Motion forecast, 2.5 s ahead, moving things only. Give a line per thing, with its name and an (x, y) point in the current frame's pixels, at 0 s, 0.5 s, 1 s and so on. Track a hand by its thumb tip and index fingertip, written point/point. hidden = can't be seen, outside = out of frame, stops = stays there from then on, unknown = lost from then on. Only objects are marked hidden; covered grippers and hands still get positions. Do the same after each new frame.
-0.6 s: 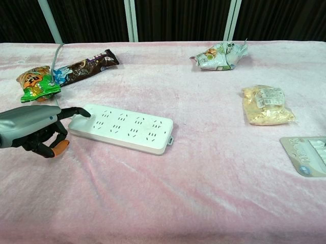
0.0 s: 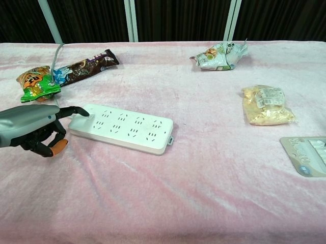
robot hand: (67, 140)/(89, 115) (67, 141)/(89, 116) (68, 142)/(90, 117) (67, 134)/(89, 107) (64, 111)/(84, 79) outside

